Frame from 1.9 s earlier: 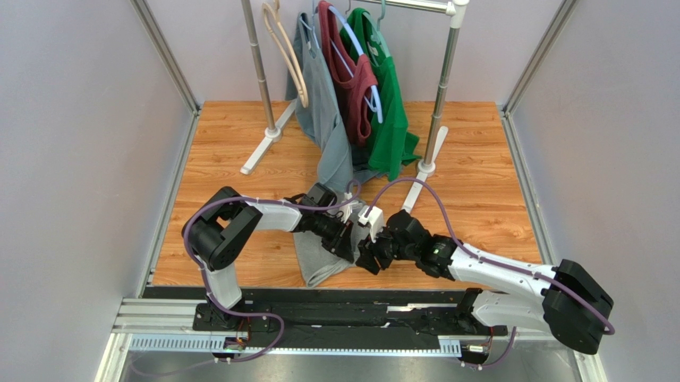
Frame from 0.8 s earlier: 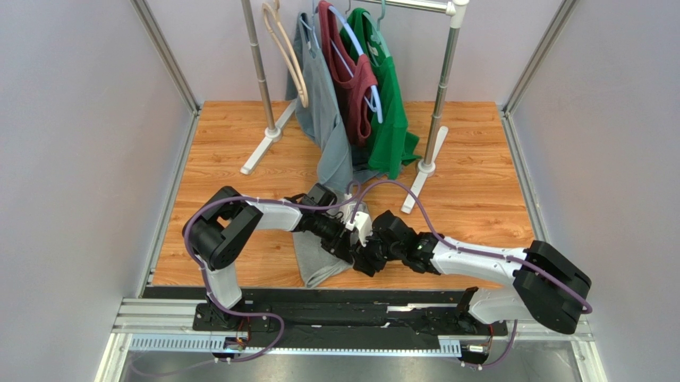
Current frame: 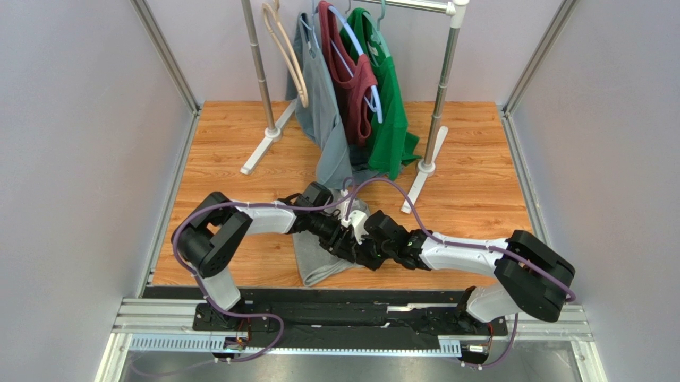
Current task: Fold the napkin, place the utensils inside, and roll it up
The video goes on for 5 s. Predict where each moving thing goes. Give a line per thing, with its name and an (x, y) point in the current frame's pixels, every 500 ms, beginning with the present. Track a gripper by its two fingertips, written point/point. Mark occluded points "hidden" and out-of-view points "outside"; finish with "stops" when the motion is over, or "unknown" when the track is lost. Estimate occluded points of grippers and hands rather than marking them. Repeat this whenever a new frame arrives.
gray cloth napkin: (329, 238) (329, 238) (332, 236) (333, 231) (334, 230) (335, 230) (336, 230) stops
robot's left gripper: (349, 256)/(355, 261) (328, 242)/(339, 250) (312, 239)/(326, 248) (318, 249)/(332, 263) (318, 250)/(333, 264) (322, 258)/(330, 266) (326, 265)/(327, 266) (333, 264)/(334, 264) stops
robot's right gripper: (358, 262)/(358, 261) (356, 266)/(357, 265) (356, 263)/(356, 263) (357, 256)/(357, 256) (360, 254)/(360, 254) (360, 254)/(360, 254) (360, 254)/(361, 254) (360, 248)/(366, 248) (368, 224)/(377, 220) (353, 251)/(359, 240) (340, 264)/(344, 257)

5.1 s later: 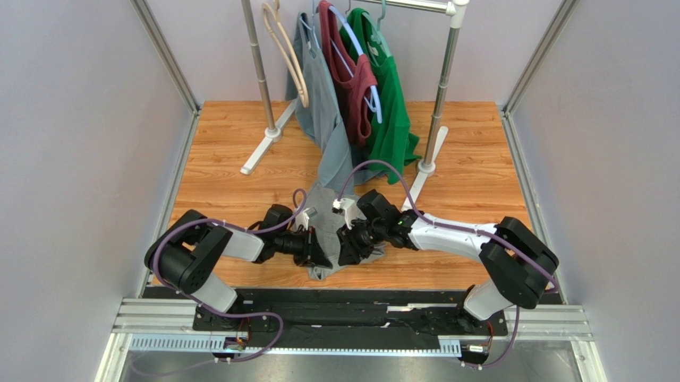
gray cloth napkin: (340, 231) (339, 231) (334, 228) (330, 227) (327, 226) stops
robot's left gripper: (331, 266)/(331, 266) (331, 266)/(331, 266) (320, 262)/(329, 261) (302, 258)/(318, 263) (297, 265)/(313, 271) (294, 262)/(307, 265) (299, 263)/(302, 263) (299, 262)/(299, 262) (305, 249)/(319, 253) (317, 252)/(324, 255) (322, 253)/(322, 253)

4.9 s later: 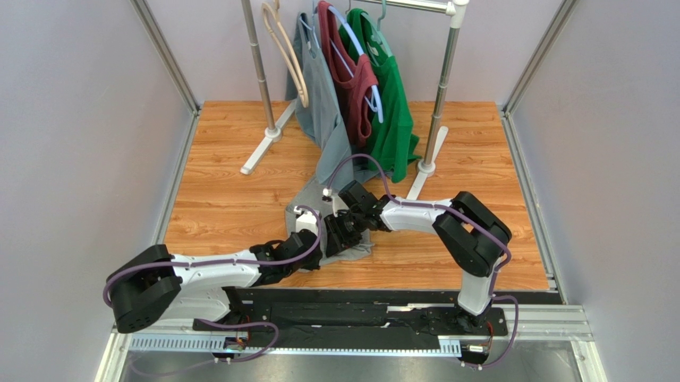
gray cloth napkin: (325, 224) (327, 222) (329, 221) (330, 220) (332, 219) (333, 218) (333, 218) (334, 219) (335, 221) (340, 234) (341, 237)
robot's left gripper: (320, 253)/(321, 254) (325, 251)/(325, 251) (325, 251)/(325, 251) (325, 251)/(325, 251) (326, 249)/(326, 249) (329, 248)/(329, 248) (329, 248)/(329, 248) (331, 247)/(331, 247) (323, 249)/(334, 252) (336, 251)/(346, 262) (357, 262)/(364, 276)
robot's right gripper: (328, 255)/(334, 252) (347, 255)/(355, 250) (358, 249)/(368, 245) (356, 244)/(364, 242) (367, 232)/(379, 228) (364, 247)/(382, 238) (362, 244)/(378, 235) (363, 238)/(371, 234) (366, 241)/(370, 239) (375, 258)/(379, 258) (375, 256)/(378, 257)

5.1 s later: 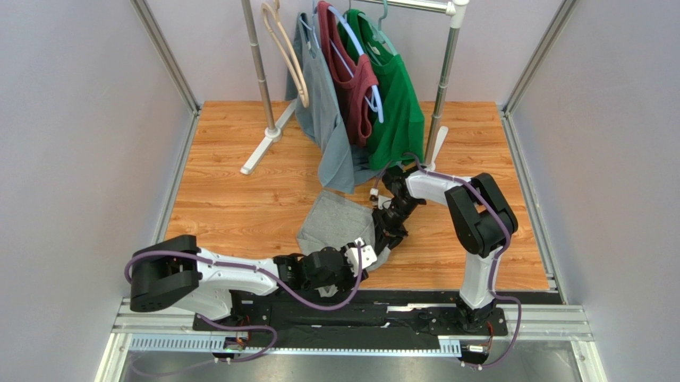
gray cloth napkin: (341, 238) (341, 238) (341, 238) (342, 238) (342, 239) (339, 243) (332, 244) (330, 244) stops
robot's left gripper: (359, 262)/(366, 276) (361, 258)/(368, 272) (364, 262)/(369, 272) (367, 267)/(367, 267) (362, 271)/(362, 271) (354, 275)/(354, 275) (349, 276)/(349, 276) (348, 277)/(348, 277) (347, 277)/(347, 277) stops
robot's right gripper: (376, 255)/(379, 255) (376, 253)/(378, 254) (376, 253)/(378, 253) (374, 249)/(381, 252) (387, 220)/(397, 222) (378, 239)/(388, 231) (354, 277)/(359, 262) (348, 281)/(352, 262) (348, 280)/(350, 263) (350, 276)/(351, 265) (351, 272)/(352, 261)

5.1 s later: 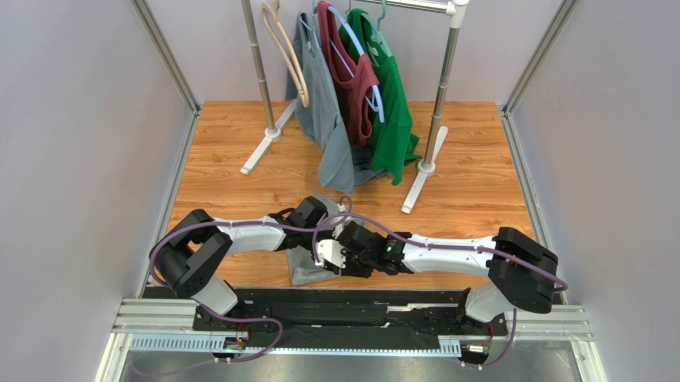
gray cloth napkin: (325, 241) (325, 237) (326, 234) (328, 232) (331, 233) (340, 234) (349, 237) (357, 240) (362, 240) stops
robot's left gripper: (343, 273)/(343, 273) (341, 272)/(341, 273) (328, 260)/(335, 265) (318, 245)/(332, 252) (292, 229)/(309, 232) (296, 228)/(311, 232) (306, 229)/(319, 235) (323, 242)/(333, 252) (342, 245)/(349, 257) (348, 251)/(351, 255) (353, 255)/(355, 257)
robot's right gripper: (352, 270)/(352, 262) (351, 269)/(351, 265) (345, 266)/(345, 264) (344, 266)/(344, 264) (346, 266)/(346, 264) (347, 266)/(347, 265) (352, 270)/(353, 268) (354, 270)/(355, 269) (356, 267)/(356, 266) (357, 265)/(358, 265) (359, 259)/(369, 252)

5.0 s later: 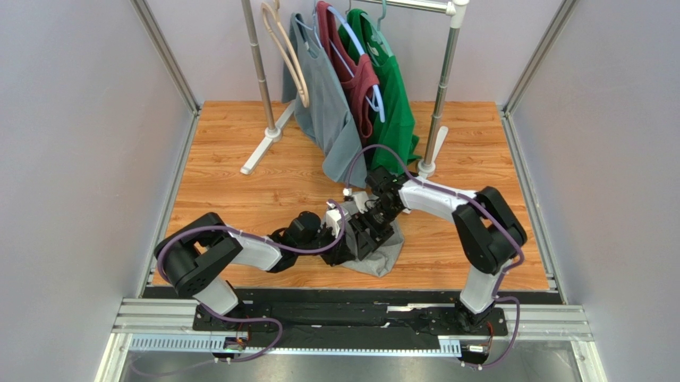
robot's left gripper: (354, 256)/(355, 257) (354, 256)/(356, 257) (354, 256)/(356, 257) (355, 257)/(356, 258) (356, 259)/(357, 260) (357, 259)/(358, 260) (358, 260)/(359, 261) (360, 260)/(361, 261) (359, 259)/(360, 260) (357, 259)/(358, 260) (329, 244)/(342, 247)
robot's right gripper: (360, 258)/(371, 250) (365, 253)/(379, 242) (360, 266)/(374, 256) (363, 272)/(376, 266) (371, 276)/(385, 270) (377, 277)/(380, 275) (374, 282)/(379, 280) (357, 274)/(368, 263) (353, 277)/(363, 263) (354, 274)/(362, 265) (349, 270)/(349, 270)

